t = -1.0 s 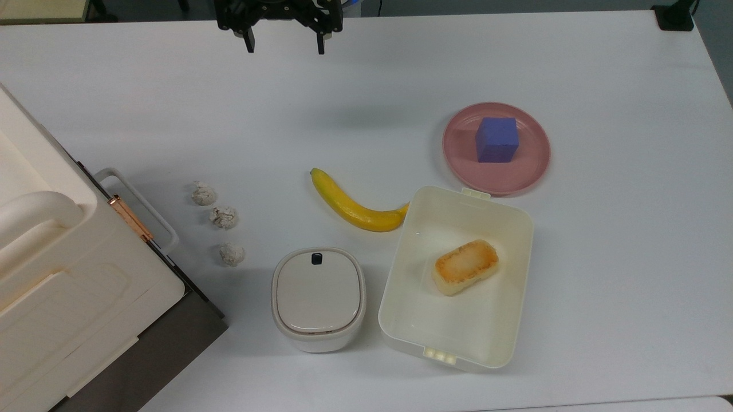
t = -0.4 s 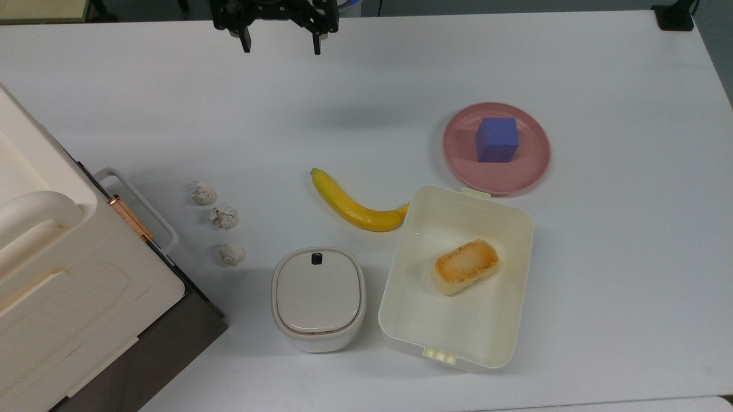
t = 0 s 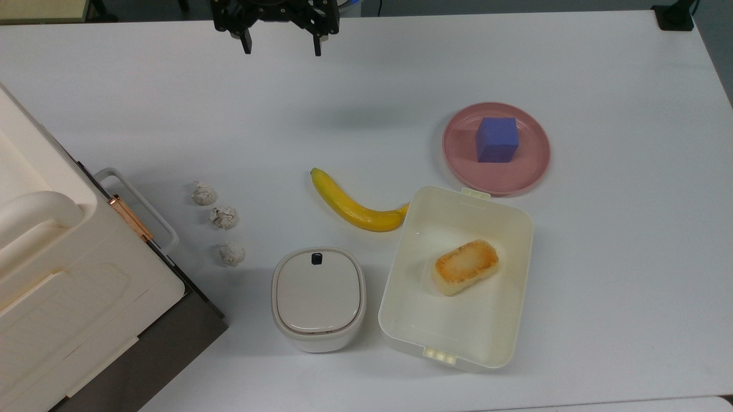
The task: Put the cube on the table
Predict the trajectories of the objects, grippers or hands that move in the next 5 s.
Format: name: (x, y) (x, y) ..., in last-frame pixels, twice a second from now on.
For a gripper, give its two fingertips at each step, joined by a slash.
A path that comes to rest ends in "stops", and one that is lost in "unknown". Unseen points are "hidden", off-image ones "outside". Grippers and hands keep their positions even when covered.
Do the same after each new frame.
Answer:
black robot gripper: (249, 53)/(318, 55) (251, 55)/(321, 57) (261, 62)/(330, 63) (272, 75)/(340, 74) (269, 79)/(337, 78) (270, 77)/(337, 77) (302, 73)/(370, 68) (398, 68)/(460, 55) (452, 101)/(506, 93) (473, 128)/(524, 127) (473, 138)/(518, 136)

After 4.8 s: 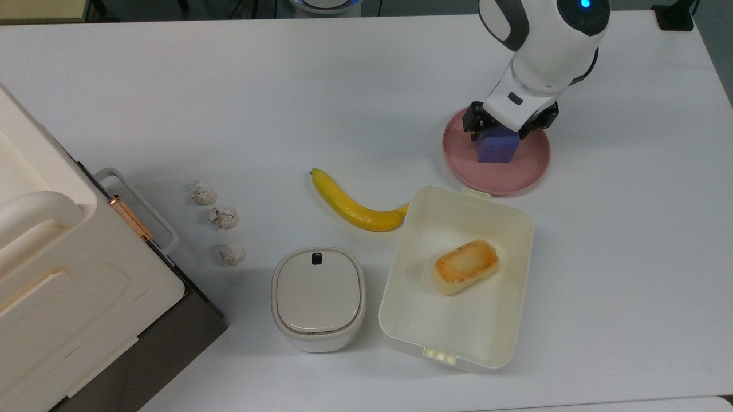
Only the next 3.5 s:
purple cube: (497, 140) (490, 134) (437, 139) (367, 156) (342, 164) stops
black robot gripper: (473, 140)/(520, 138) (471, 135)/(514, 131) (420, 139)/(460, 134) (344, 156)/(387, 154) (308, 159)/(362, 161) (298, 134)/(359, 137) (280, 115)/(345, 120) (265, 114)/(329, 121)

